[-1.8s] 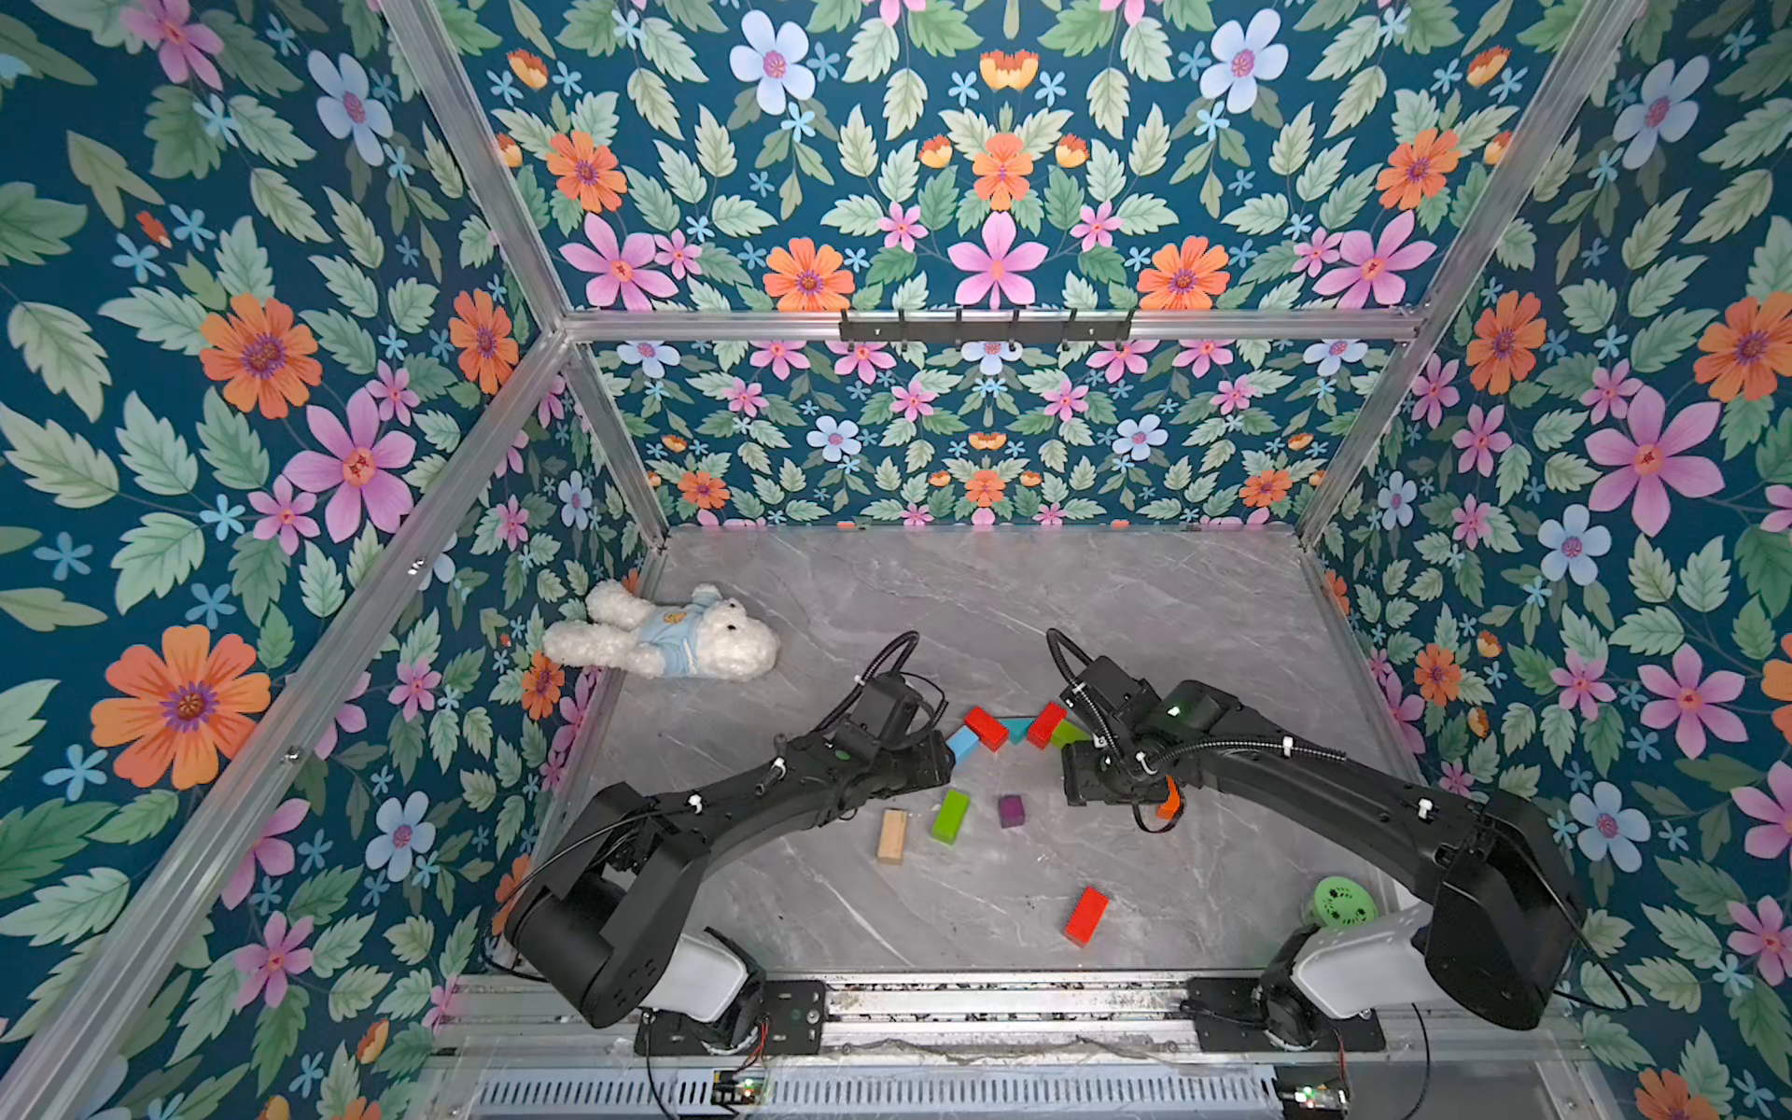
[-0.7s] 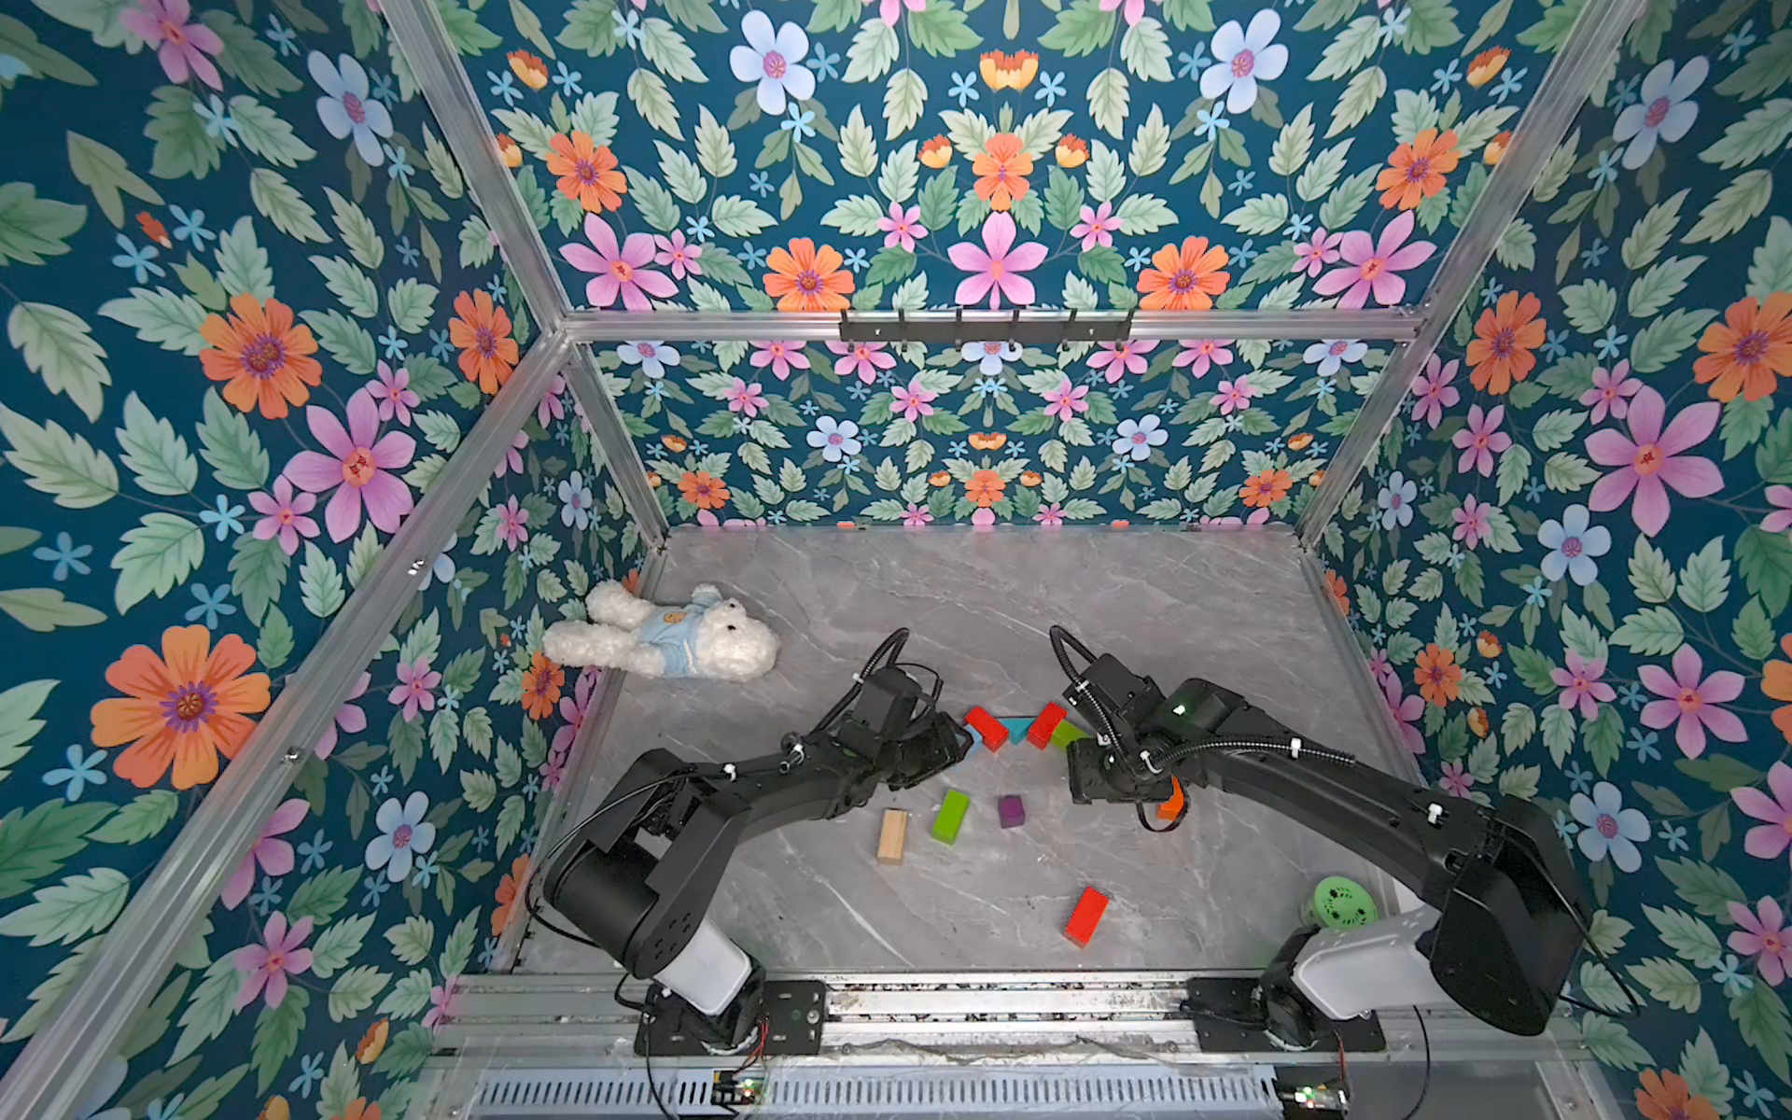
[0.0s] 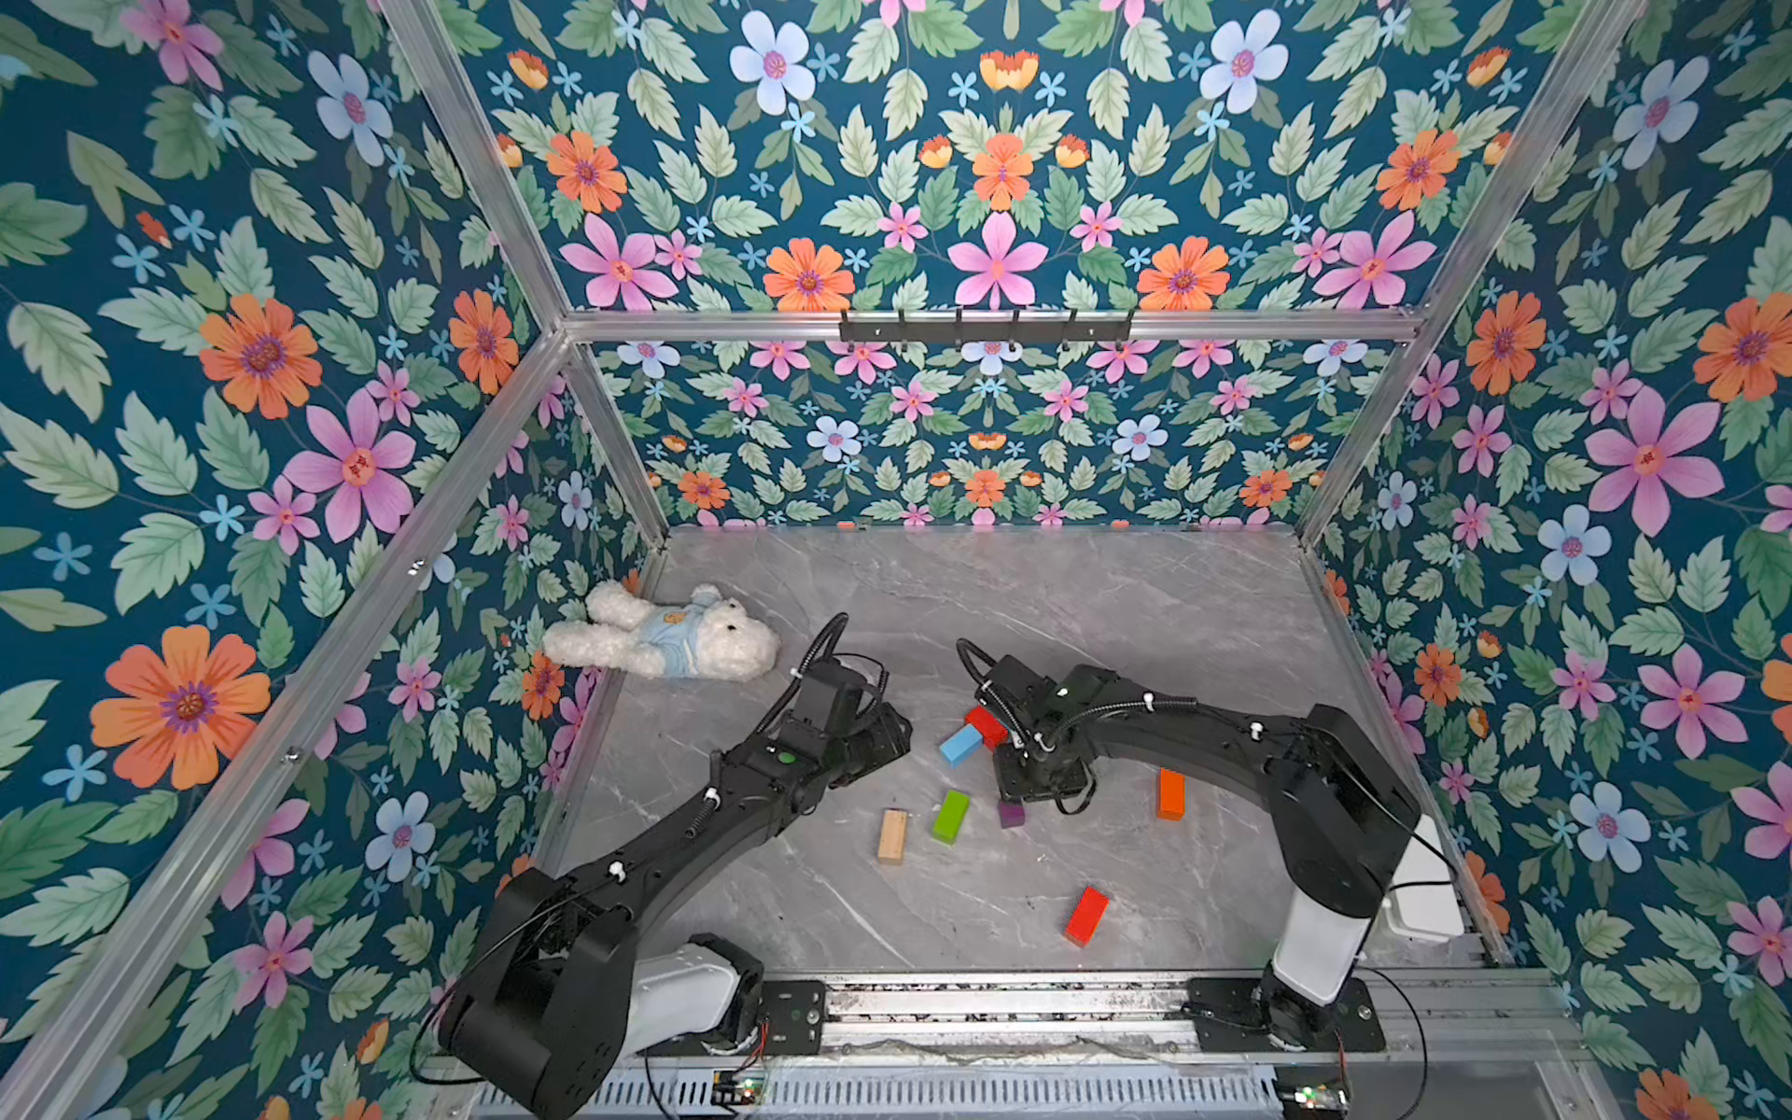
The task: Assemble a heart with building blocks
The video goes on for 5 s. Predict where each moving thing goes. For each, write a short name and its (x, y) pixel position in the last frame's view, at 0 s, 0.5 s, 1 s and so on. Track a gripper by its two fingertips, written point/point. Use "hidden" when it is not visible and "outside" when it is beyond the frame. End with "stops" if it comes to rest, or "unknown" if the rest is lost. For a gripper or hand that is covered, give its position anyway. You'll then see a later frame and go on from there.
purple cube: (1011, 809) (1039, 847) stops
green block: (949, 815) (949, 815) (949, 817) (978, 824) (997, 806) (991, 794) (983, 790) hidden hidden hidden hidden
robot's left gripper: (878, 744)/(910, 727) (865, 748)/(898, 732) (843, 755)/(875, 737) (836, 758)/(867, 740) (838, 765)/(868, 748) (837, 772)/(867, 755) stops
robot's right gripper: (1006, 795)/(1041, 791) (1010, 838)/(1029, 834) (943, 806)/(992, 795) (970, 826)/(987, 822) (995, 805)/(1011, 796) (977, 794)/(1000, 779) (975, 786)/(993, 774) (965, 797)/(996, 776) (973, 795)/(990, 785) stops

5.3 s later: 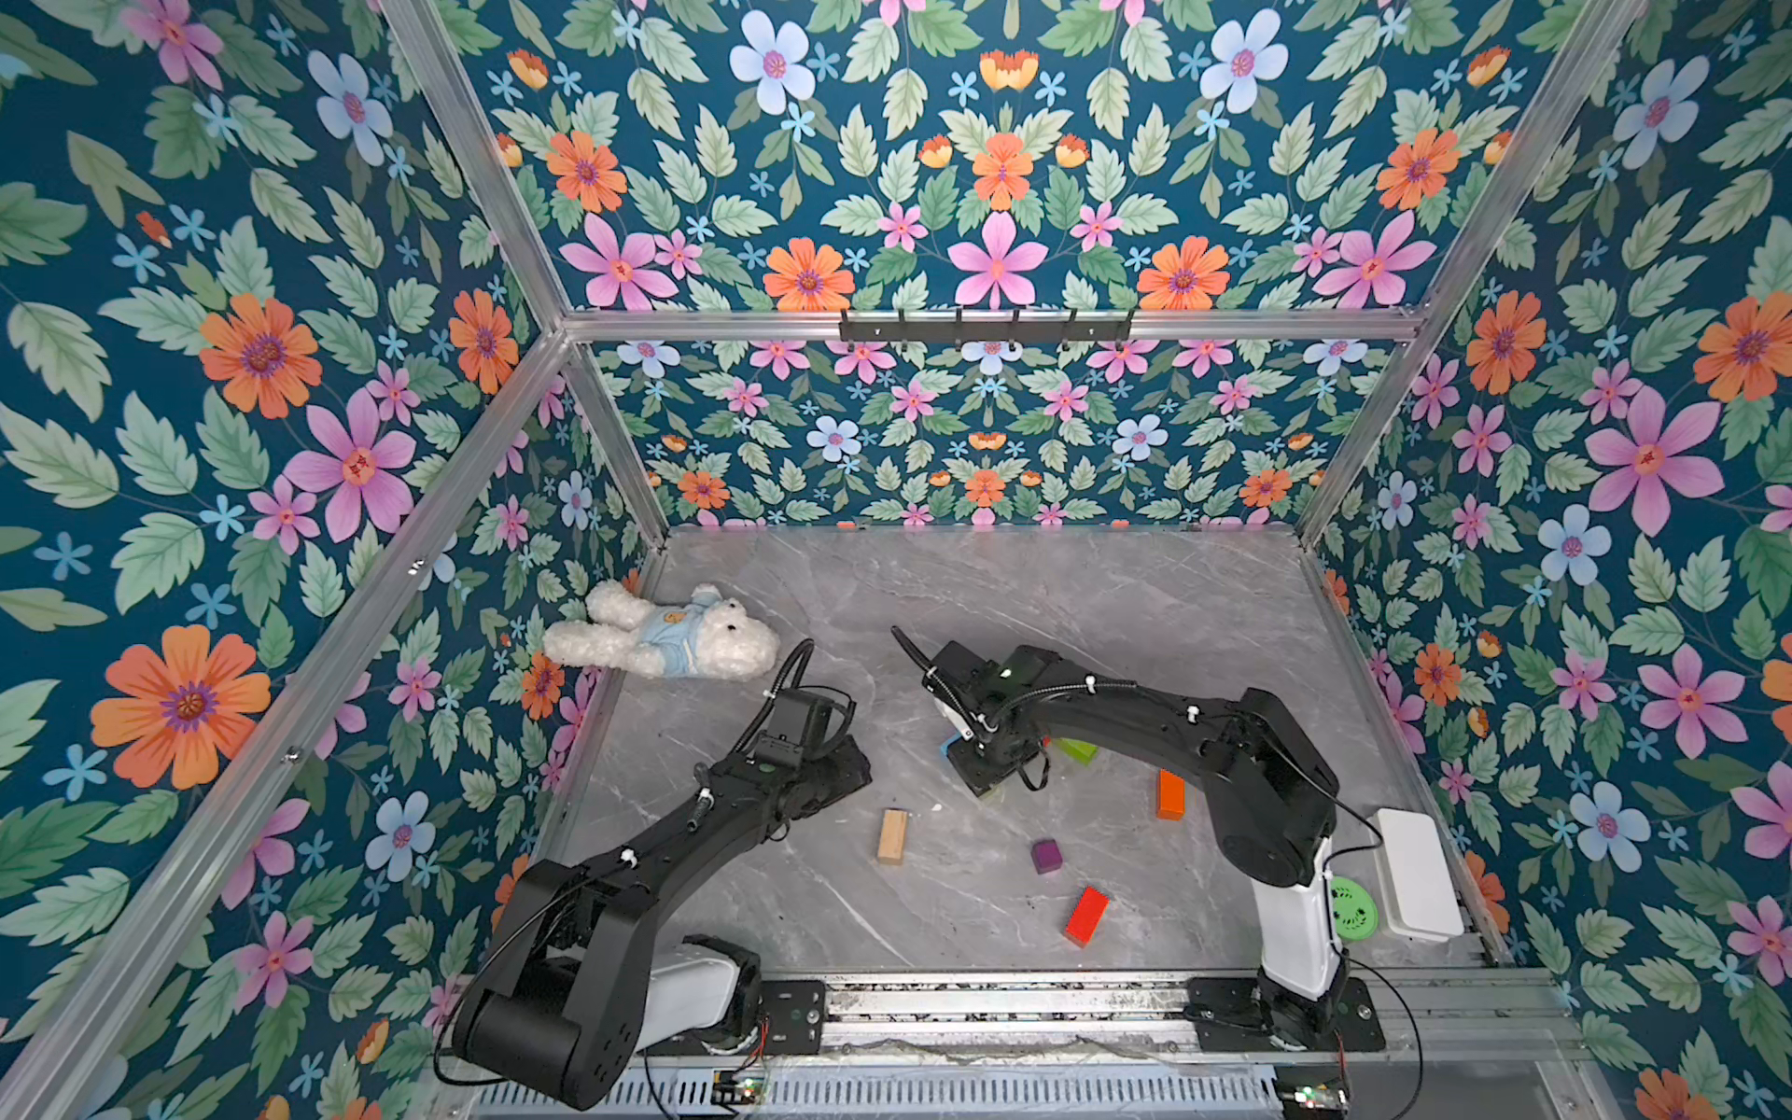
tan wooden block: (890, 834) (890, 834) (886, 834) (972, 765) (1034, 770) (1044, 776) (1059, 778) (1064, 773) stops
robot's left gripper: (836, 783)/(869, 765) (873, 810)/(917, 806) (886, 827)/(902, 828) (968, 733)/(986, 737) (1039, 755)/(1057, 763) (1037, 770)/(1057, 779) (1057, 770)/(1073, 779) (1066, 763)/(1083, 772) (1057, 748)/(1089, 764) (960, 713)/(997, 719) (893, 728)/(927, 726)
robot's right gripper: (970, 782)/(999, 762) (1071, 722)/(1119, 720) (1120, 733)/(1154, 737) (1163, 734)/(1192, 741) (1197, 758)/(1225, 769) (1199, 760)/(1227, 772) (1200, 763)/(1228, 775) (1200, 763)/(1228, 775) (1185, 766)/(1232, 785) (1157, 781)/(1196, 795) (1162, 785)/(1180, 791)

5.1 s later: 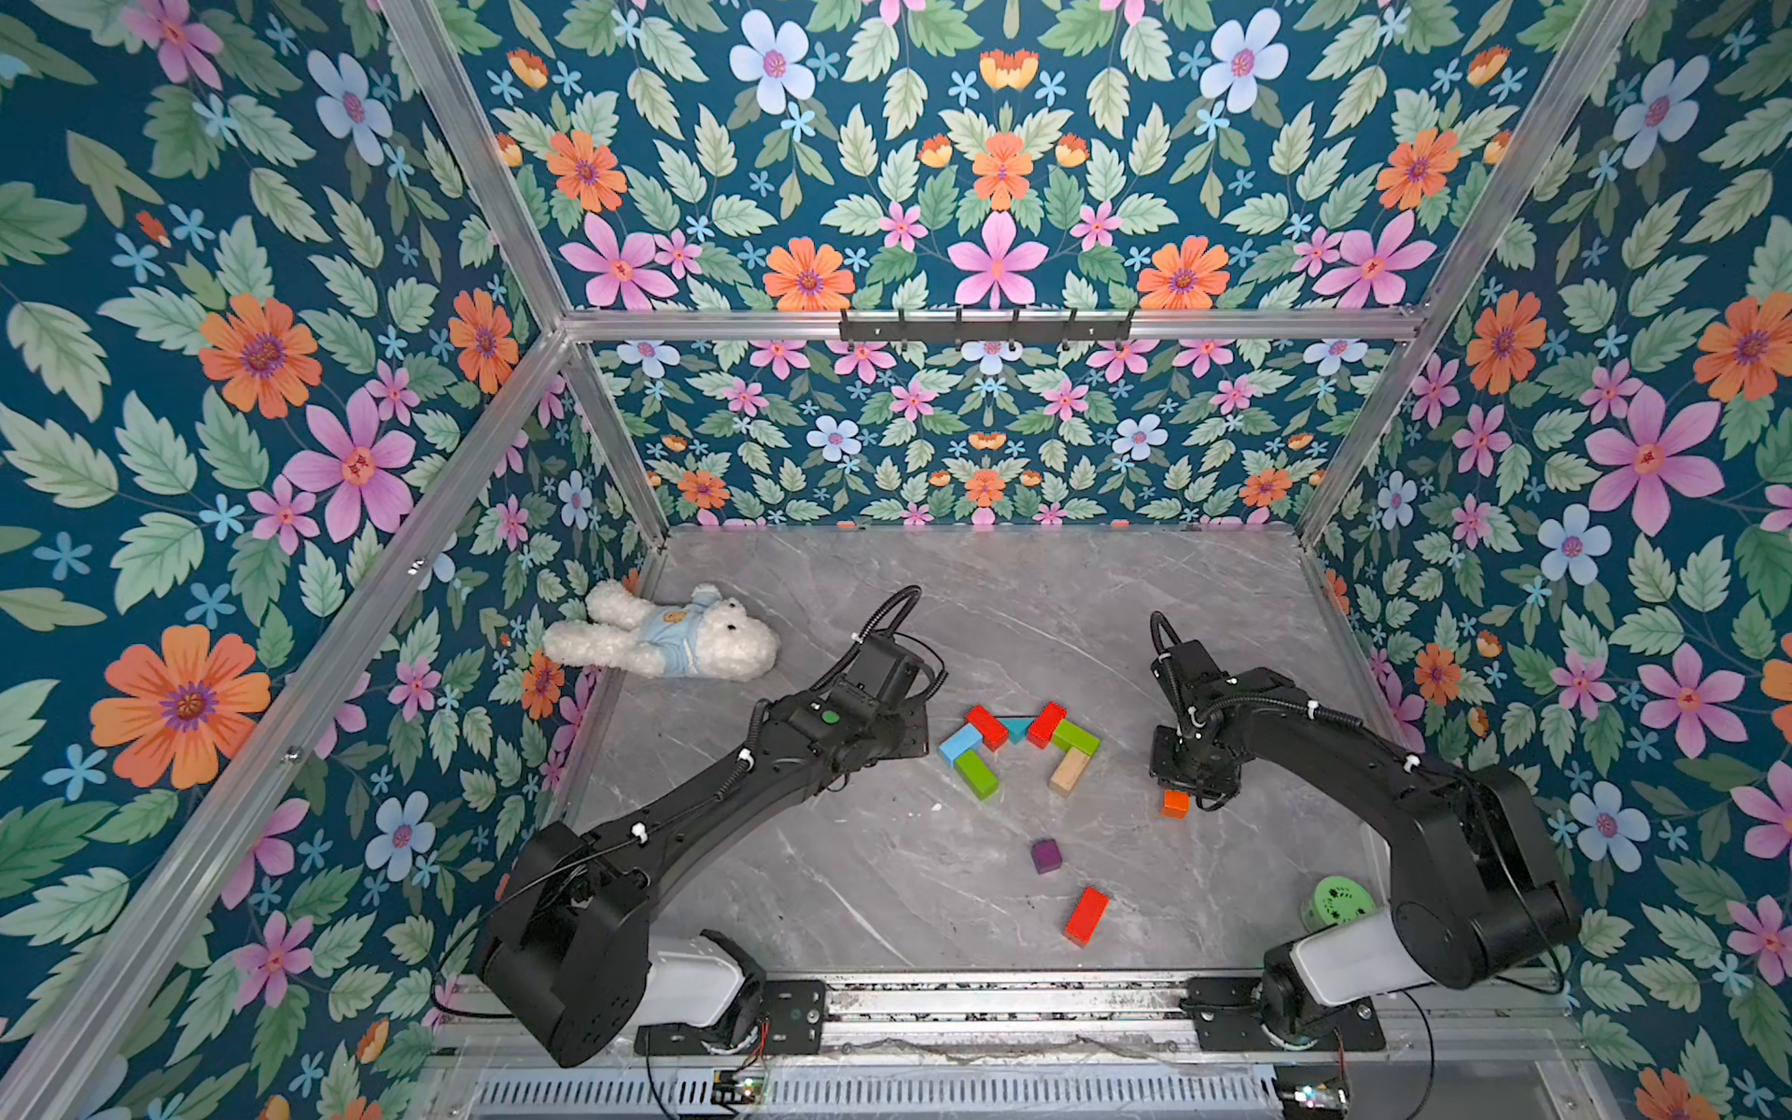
orange block: (1173, 792) (1074, 781) (1028, 816) (1019, 823) (1010, 814) stops
robot's left gripper: (891, 729)/(924, 727) (864, 739)/(896, 732) (847, 747)/(878, 738) (844, 752)/(876, 743) (841, 752)/(873, 743) (840, 754)/(871, 744) (846, 737)/(881, 726) (870, 766)/(903, 759) stops
robot's right gripper: (1164, 784)/(1184, 789) (1061, 773)/(1080, 767) (1017, 824)/(1033, 814) (1004, 816)/(1019, 806) (999, 810)/(1014, 800) (997, 807)/(1012, 797) (996, 783)/(1036, 762) (994, 828)/(1034, 804) (1001, 822)/(1027, 806) stops

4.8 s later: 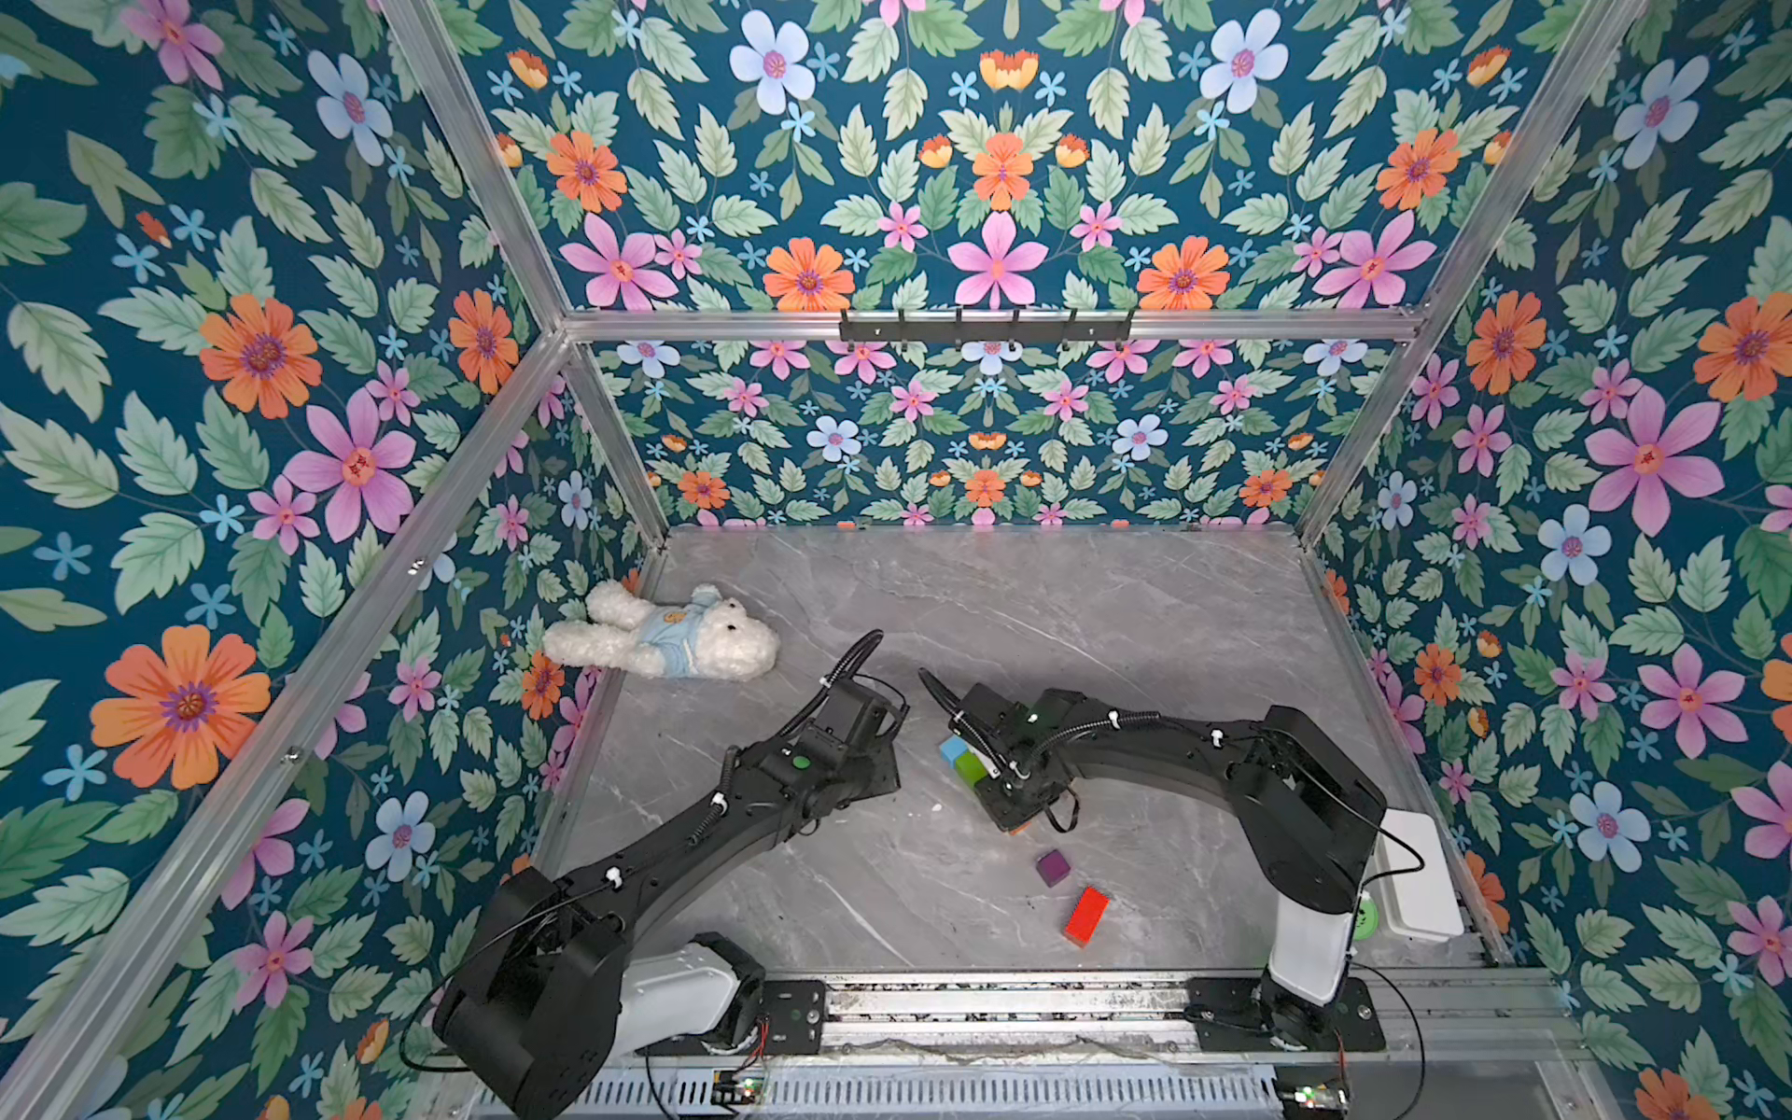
red block: (1084, 913) (1084, 913) (1084, 913) (1084, 913) (1084, 913) (1090, 839) (1067, 811) (1056, 817) stops
robot's left gripper: (860, 770)/(893, 763) (859, 771)/(895, 763) (991, 764)/(1035, 777) (1080, 870)/(1116, 903) (1081, 895)/(1107, 920) (1093, 844)/(1109, 856) (1069, 785)/(1086, 795) (1055, 802)/(1078, 817) stops
robot's right gripper: (1002, 816)/(1019, 805) (995, 815)/(1021, 798) (1160, 709)/(1208, 720) (1222, 756)/(1275, 779) (1229, 756)/(1280, 780) stops

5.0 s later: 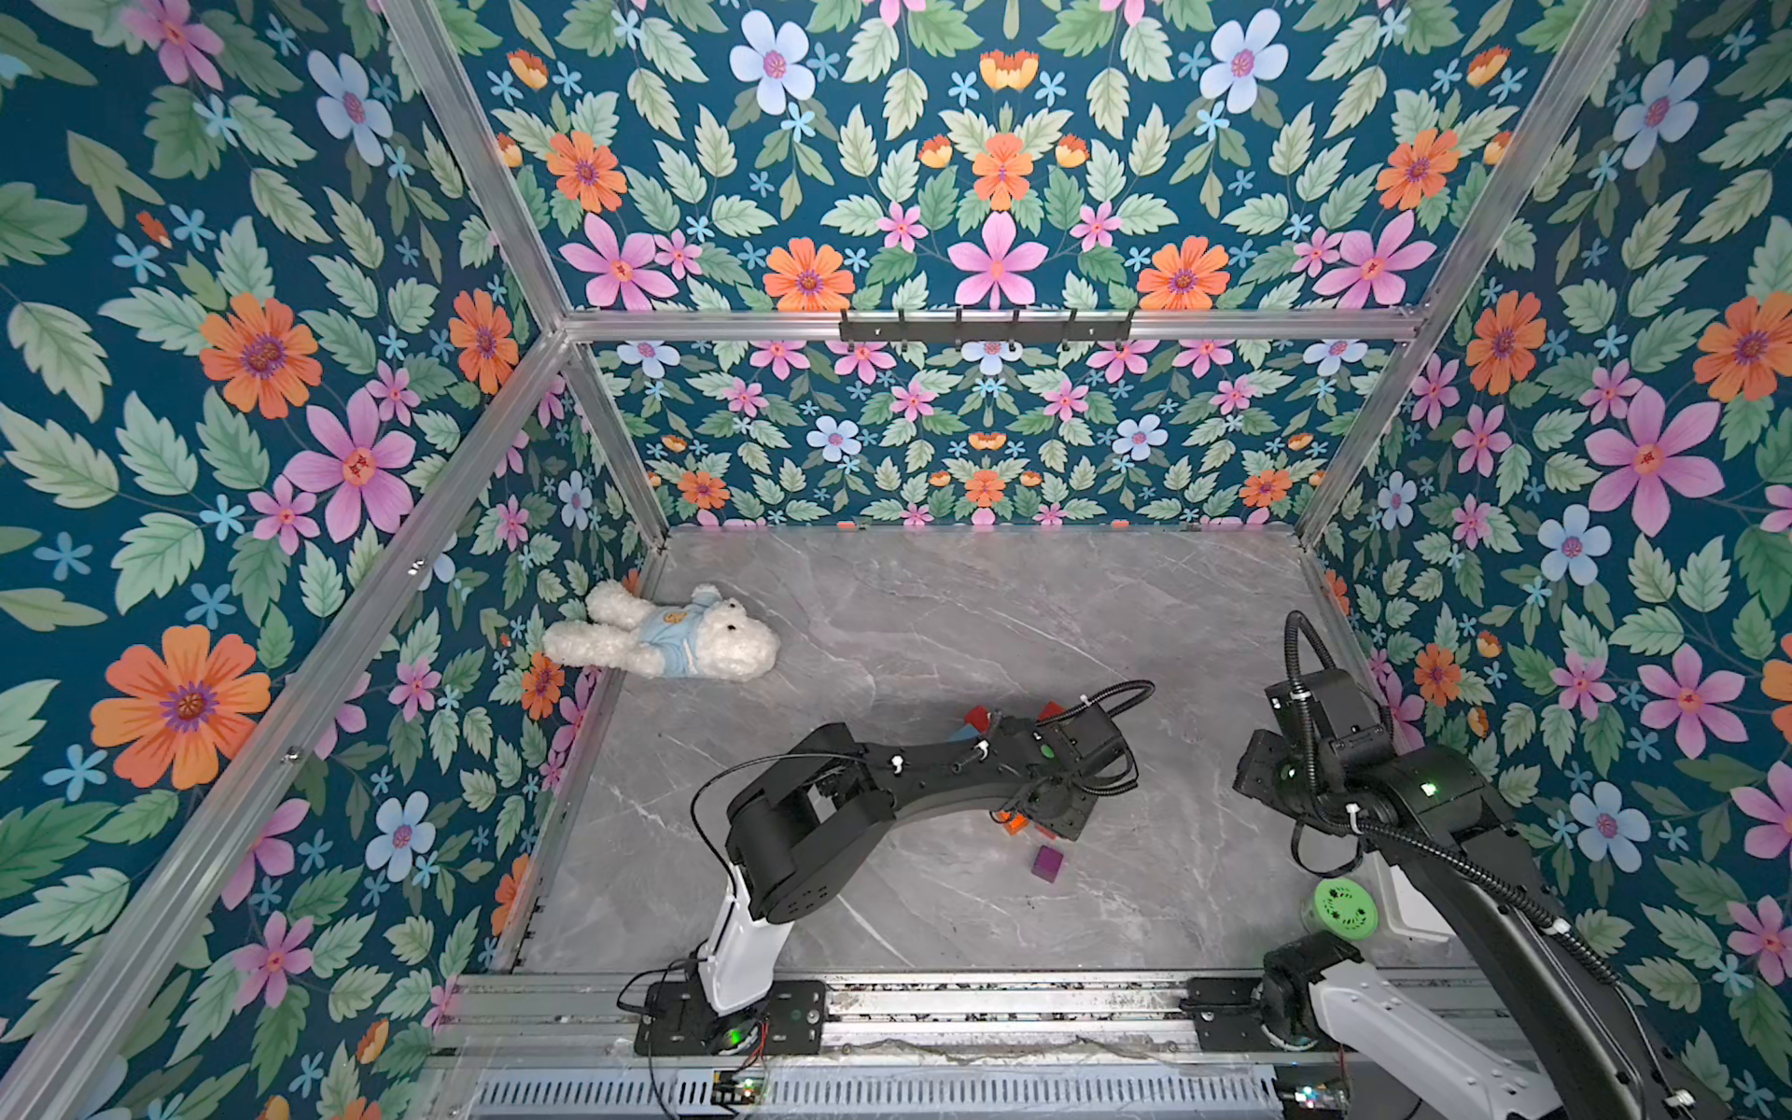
robot's left gripper: (1049, 805)/(1067, 816) (1044, 806)/(1062, 817) (1043, 801)/(1065, 814) (1039, 791)/(1071, 809) (957, 740)/(993, 746) (882, 772)/(911, 766) stops
robot's right gripper: (1239, 764)/(1284, 785) (1240, 764)/(1284, 784) (1240, 764)/(1284, 784) (1230, 765)/(1276, 784) (1105, 870)/(1149, 868) (1038, 872)/(1065, 872) (1030, 869)/(1051, 868) stops

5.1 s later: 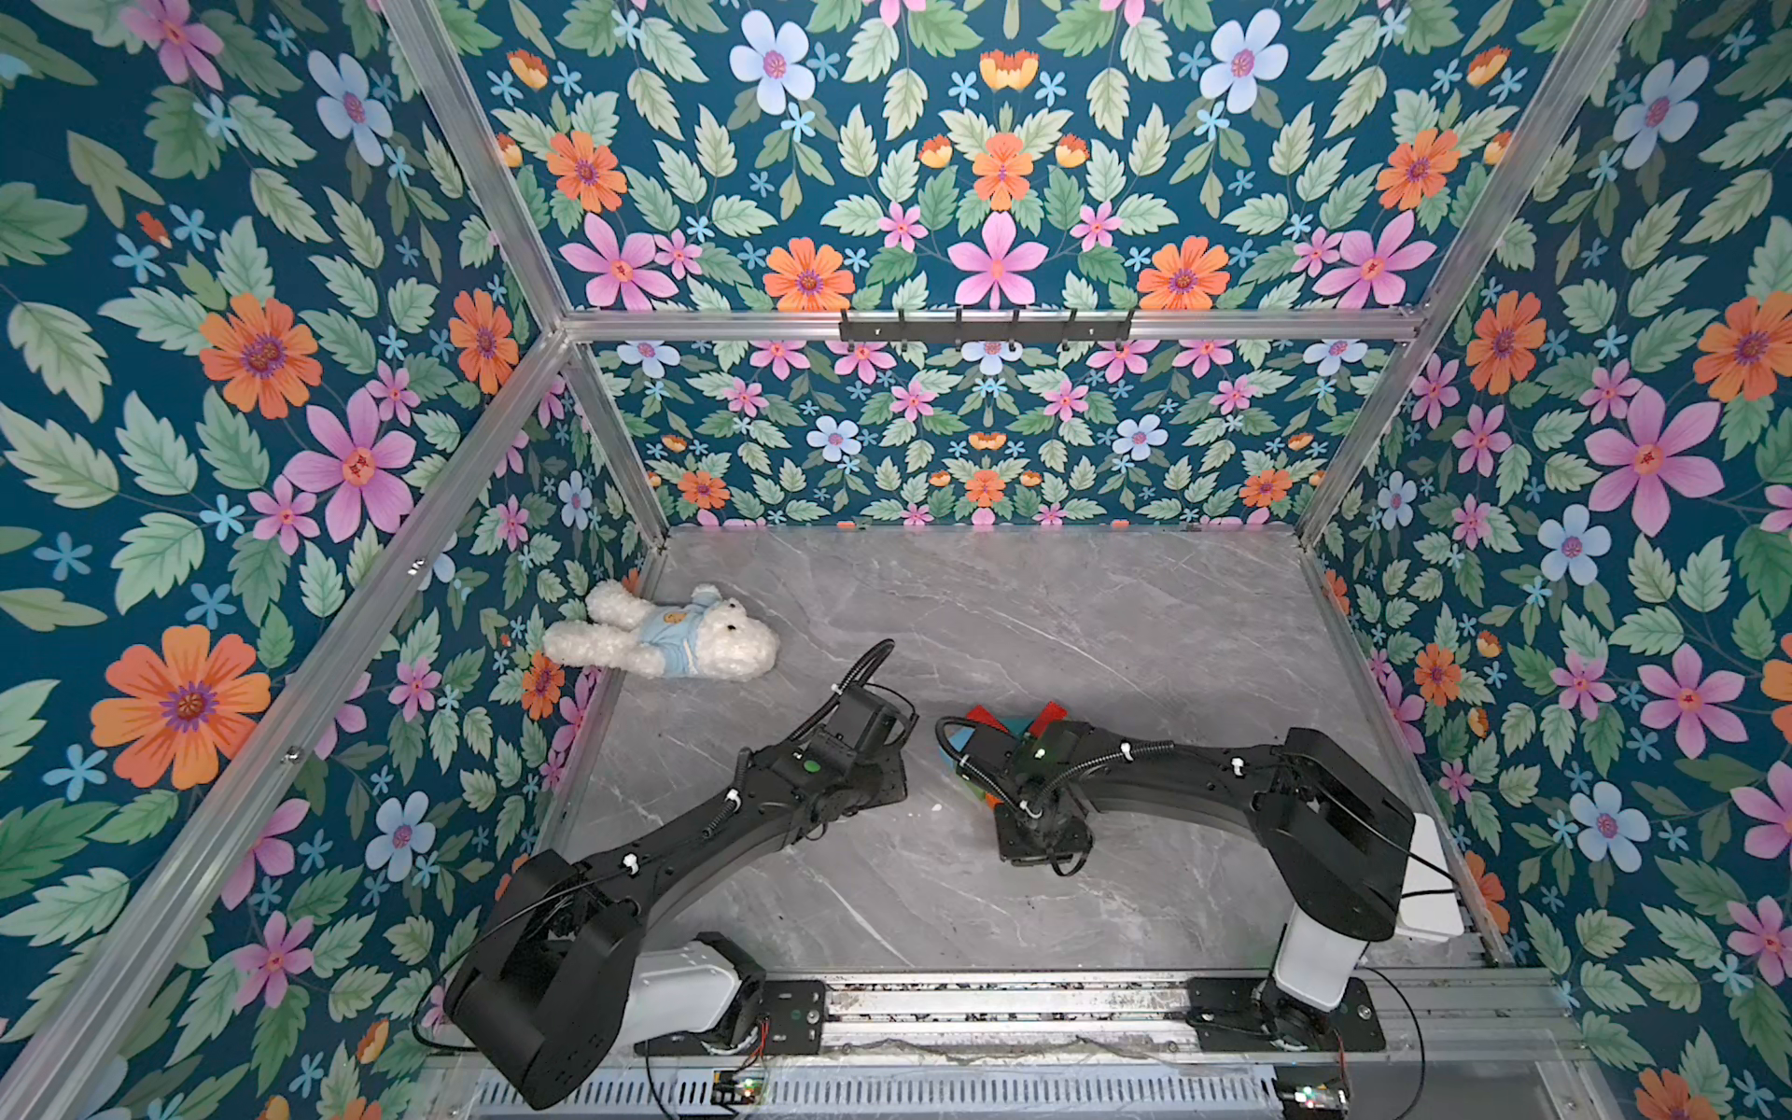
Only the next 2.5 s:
robot's left gripper: (873, 780)/(901, 774) (872, 776)/(903, 770) (791, 652)/(845, 637) (703, 718)/(766, 704) (707, 689)/(774, 677) (698, 691)/(765, 678)
robot's right gripper: (1025, 858)/(1041, 856) (1016, 853)/(1046, 850) (1153, 729)/(1212, 744) (1253, 721)/(1326, 752) (1214, 692)/(1279, 708) (1209, 684)/(1274, 698)

